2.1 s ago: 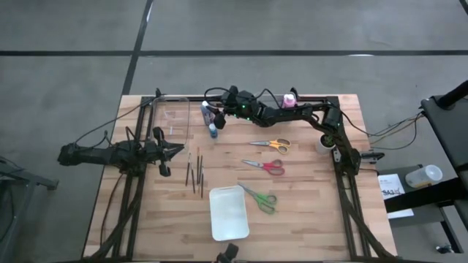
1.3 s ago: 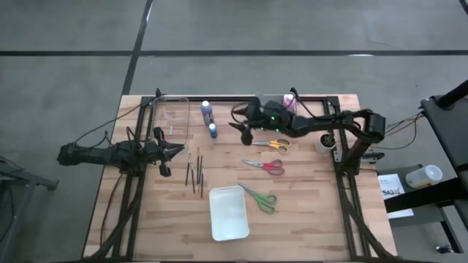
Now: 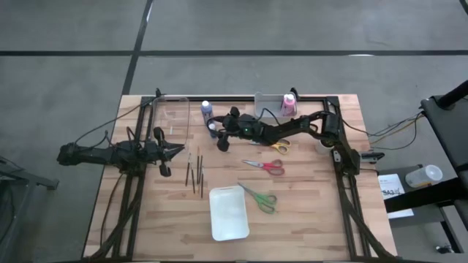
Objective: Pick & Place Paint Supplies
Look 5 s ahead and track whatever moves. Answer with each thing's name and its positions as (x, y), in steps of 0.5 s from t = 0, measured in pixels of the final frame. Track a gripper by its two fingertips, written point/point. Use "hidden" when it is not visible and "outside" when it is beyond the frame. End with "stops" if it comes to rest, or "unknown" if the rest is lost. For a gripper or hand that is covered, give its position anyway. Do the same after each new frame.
small teal paint bottle: (213, 131) (213, 131) (213, 131) (213, 131) (214, 129) (233, 113) (251, 105) (264, 104) stops
robot's right gripper: (209, 129)/(213, 119) (208, 130)/(212, 120) (207, 130)/(212, 121) (208, 128)/(211, 123) (209, 127)/(211, 123) (224, 107)/(227, 104) (258, 95)/(262, 92) (263, 96)/(268, 94) (261, 100)/(265, 98) stops

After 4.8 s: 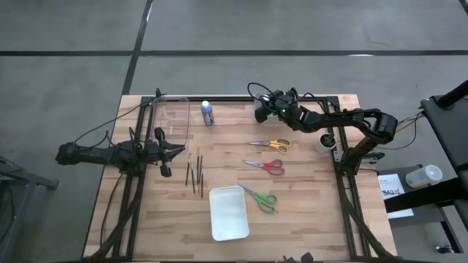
robot's right gripper: (261, 98)/(266, 96) (263, 101)/(267, 100) (263, 107)/(267, 105) (263, 107)/(267, 106) (261, 108)/(269, 106) (255, 105)/(263, 102) (256, 121)/(261, 113) (280, 135)/(281, 126) (283, 138)/(284, 128) stops

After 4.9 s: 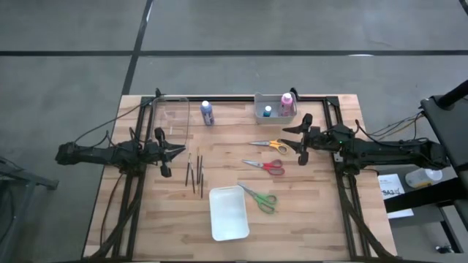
purple paint bottle: (207, 113) (207, 113) (207, 113) (207, 113) (207, 113) (207, 113) (207, 113) (207, 113) (207, 113) (208, 109) (216, 99)
robot's left gripper: (185, 147)/(186, 149) (184, 143)/(185, 145) (183, 130)/(184, 132) (194, 112)/(198, 116) (198, 97)/(212, 104) (198, 96)/(213, 103) (199, 98)/(212, 103) (201, 101)/(209, 104) (202, 102)/(207, 103) (206, 99)/(211, 100) (217, 87)/(222, 89)

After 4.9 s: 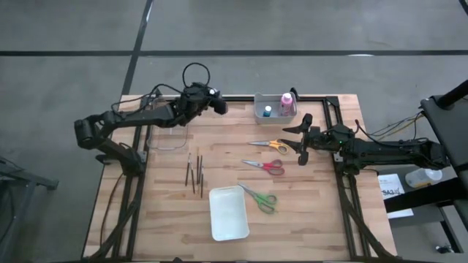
purple paint bottle: (212, 100) (234, 95) (250, 93) (258, 96) (257, 98) (256, 102) (253, 105) stops
pink paint bottle: (286, 104) (286, 104) (286, 104) (286, 104) (286, 104) (281, 104) (277, 105) stops
gray plastic bin: (276, 108) (276, 108) (276, 108) (276, 108) (276, 108) (272, 109) (267, 109) stops
robot's left gripper: (215, 89)/(220, 91) (232, 82)/(237, 84) (256, 79)/(260, 82) (262, 83)/(266, 87) (260, 86)/(264, 90) (257, 91)/(261, 95) (254, 95)/(258, 98) (252, 97)/(258, 101) (252, 96)/(261, 103) (247, 88)/(257, 96) (235, 107)/(243, 118)

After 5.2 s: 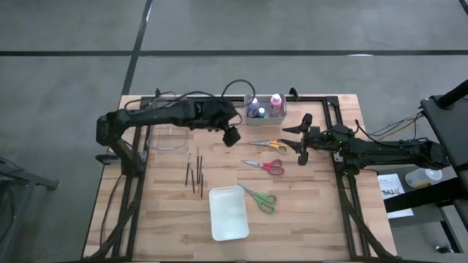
robot's left gripper: (228, 117)/(236, 128) (205, 136)/(216, 144) (194, 149)/(207, 151) (190, 156)/(203, 155) (192, 163)/(203, 161) (193, 155)/(204, 154) stops

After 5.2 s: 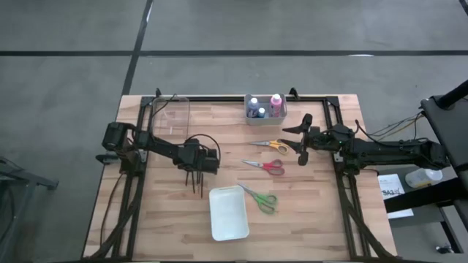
thin dark paintbrush: (198, 167) (198, 167) (198, 167) (198, 167) (197, 169) (199, 168) (204, 167) (208, 167) (213, 173) (217, 191) (224, 205)
robot's left gripper: (195, 154)/(202, 154) (199, 154)/(200, 154) (200, 154)/(200, 154) (200, 154)/(200, 154) (200, 154)/(200, 154) (203, 153)/(203, 153) (206, 154)/(206, 154) (214, 153)/(214, 153) (218, 157)/(218, 157) (222, 171)/(222, 171) (233, 187)/(233, 187)

